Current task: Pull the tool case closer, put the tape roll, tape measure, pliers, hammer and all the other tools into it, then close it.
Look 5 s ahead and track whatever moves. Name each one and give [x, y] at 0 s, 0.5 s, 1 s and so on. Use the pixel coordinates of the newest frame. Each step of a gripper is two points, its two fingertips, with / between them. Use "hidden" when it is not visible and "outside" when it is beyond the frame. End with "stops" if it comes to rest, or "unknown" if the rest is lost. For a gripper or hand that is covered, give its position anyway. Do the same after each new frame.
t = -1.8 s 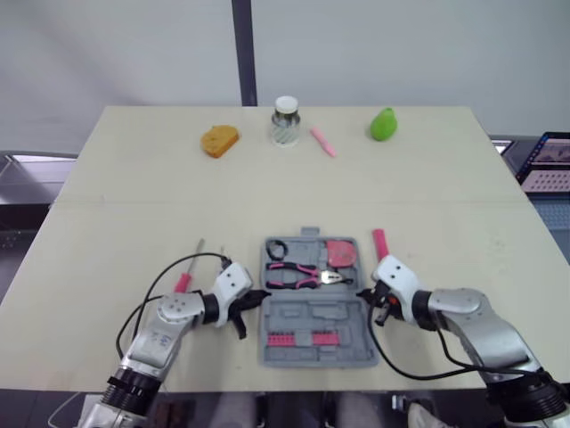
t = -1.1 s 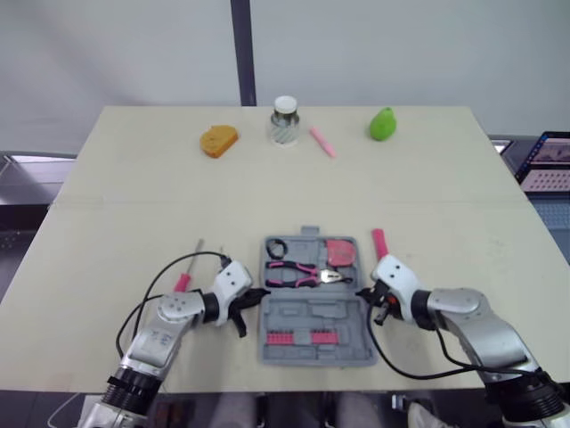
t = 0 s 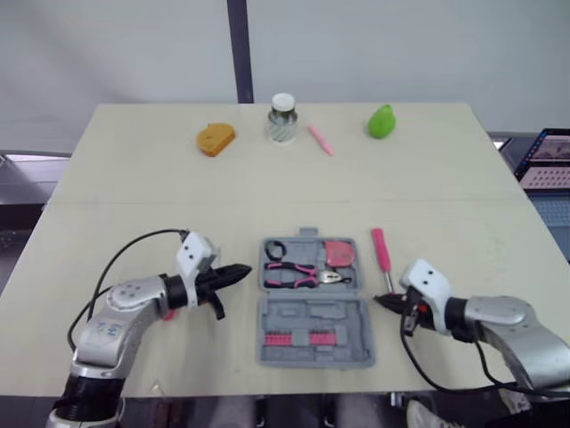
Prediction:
clear tester screwdriver: [219, 278] [219, 278] [219, 278] [219, 278] [219, 278] [219, 278] [219, 278] [223, 277] [224, 276] [226, 278] [231, 281]
left gripper: [251, 267]/[251, 269] [192, 313]/[193, 316] [179, 326]/[190, 342] [166, 340]/[187, 369] [173, 336]/[199, 368] [162, 323]/[196, 336] [189, 278]/[223, 284] [207, 271]/[240, 274] [213, 272]/[242, 275] [219, 275]/[242, 279] [228, 278]/[243, 282]
right gripper: [374, 297]/[375, 300] [407, 330]/[408, 333] [416, 334]/[411, 351] [424, 339]/[413, 368] [428, 323]/[414, 360] [418, 287]/[403, 329] [416, 284]/[402, 326] [417, 285]/[403, 328] [419, 286]/[404, 328] [422, 286]/[405, 328] [424, 285]/[407, 327]

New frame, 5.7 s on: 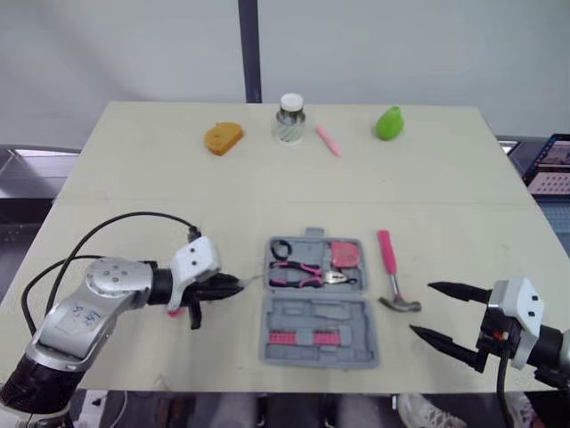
clear tester screwdriver: [238, 285] [270, 293] [299, 295] [306, 300] [307, 305] stops
left gripper: [240, 281]/[244, 287] [271, 288]/[272, 297] [298, 290]/[299, 299] [304, 295]/[305, 304] [305, 300]/[306, 309] [307, 298]/[308, 306] [308, 295]/[309, 303] [310, 292]/[310, 301] [309, 294]/[310, 303] [309, 294]/[309, 303] [310, 289]/[311, 295]
right gripper: [427, 284]/[409, 325] [430, 297]/[413, 340] [432, 304]/[416, 347] [432, 309]/[416, 352] [431, 313]/[415, 357] stops

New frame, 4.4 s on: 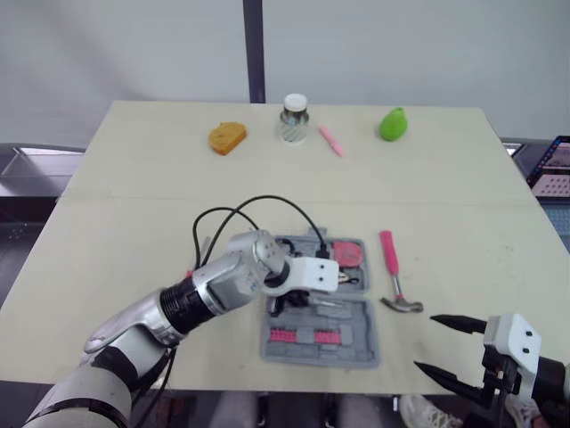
left gripper: [308, 295]/[309, 305] [310, 290]/[310, 297] [312, 292]/[312, 296] [313, 295]/[313, 299] [313, 298]/[313, 302] [313, 303]/[313, 307] [314, 303]/[314, 307] [314, 305]/[314, 308] [315, 305]/[315, 309] [315, 306]/[315, 309] [290, 290]/[291, 296]
right gripper: [429, 317]/[413, 362] [429, 316]/[413, 359] [428, 314]/[412, 358] [429, 313]/[413, 357] [434, 310]/[416, 354] [435, 311]/[417, 353] [436, 312]/[418, 355] [440, 313]/[422, 356] [441, 312]/[422, 354] [441, 310]/[421, 352] [436, 302]/[417, 343]

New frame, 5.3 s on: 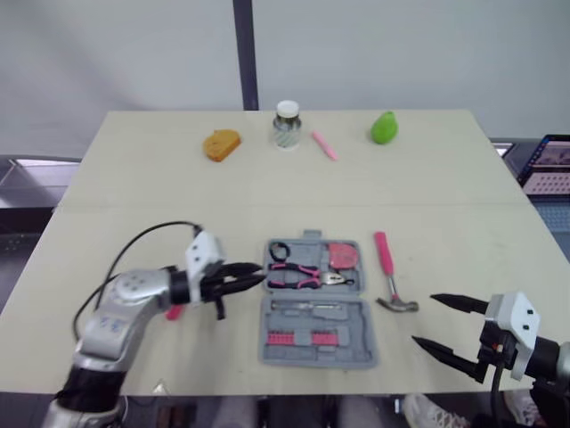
left gripper: [263, 267]/[266, 276] [210, 318]/[225, 347] [179, 339]/[199, 381] [201, 289]/[214, 339] [223, 282]/[236, 328] [225, 279]/[240, 324] [224, 282]/[239, 326] [224, 283]/[240, 327] [223, 284]/[240, 329] [222, 287]/[238, 331] [218, 291]/[231, 336]
right gripper: [430, 296]/[411, 336] [430, 318]/[414, 360] [430, 331]/[415, 372] [435, 322]/[416, 358] [452, 284]/[419, 308] [427, 270]/[392, 278] [414, 272]/[383, 275] [407, 280]/[381, 285] [402, 286]/[381, 291] [408, 286]/[389, 291] [413, 286]/[399, 292]

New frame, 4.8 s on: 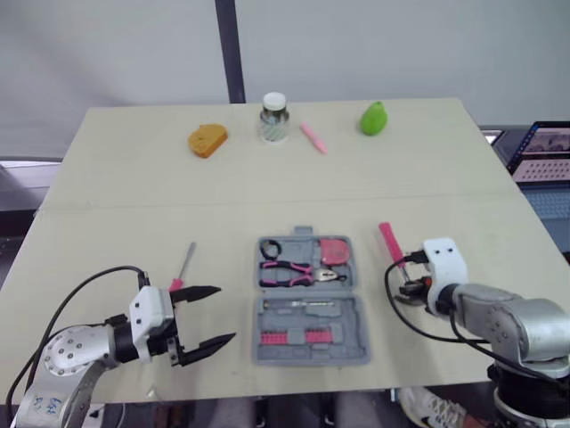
pink-handled hammer: [402, 264] [379, 276] [331, 300] [322, 308] [314, 315] [306, 321] stops
left gripper: [222, 289]/[236, 333] [213, 294]/[224, 341] [204, 301]/[212, 351] [204, 304]/[212, 354] [203, 307]/[213, 358] [202, 310]/[212, 361] [199, 314]/[209, 364] [199, 312]/[209, 362] stops
right gripper: [418, 284]/[400, 290] [406, 289]/[398, 296] [365, 301]/[361, 310] [355, 306]/[351, 315] [344, 311]/[342, 320] [335, 314]/[334, 324] [331, 310]/[330, 321] [321, 311]/[321, 319] [311, 311]/[311, 316] stops

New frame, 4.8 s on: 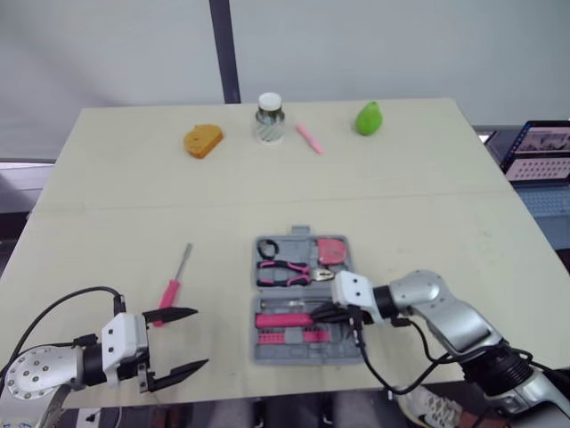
left gripper: [199, 311]/[209, 359] [199, 312]/[210, 360] [201, 312]/[212, 362] [204, 312]/[214, 362] [205, 311]/[216, 359] [205, 307]/[217, 356] [200, 307]/[214, 353] [195, 307]/[211, 350] [189, 308]/[207, 347] [167, 301]/[195, 329] [145, 295]/[184, 312]
right gripper: [310, 315]/[311, 318] [309, 315]/[310, 318] [305, 315]/[305, 318] [304, 316]/[305, 320] [304, 317]/[305, 321] [302, 317]/[303, 321] [327, 320]/[327, 330] [358, 324]/[356, 342] [389, 327]/[386, 353] [400, 311]/[394, 346] [405, 293]/[395, 337]

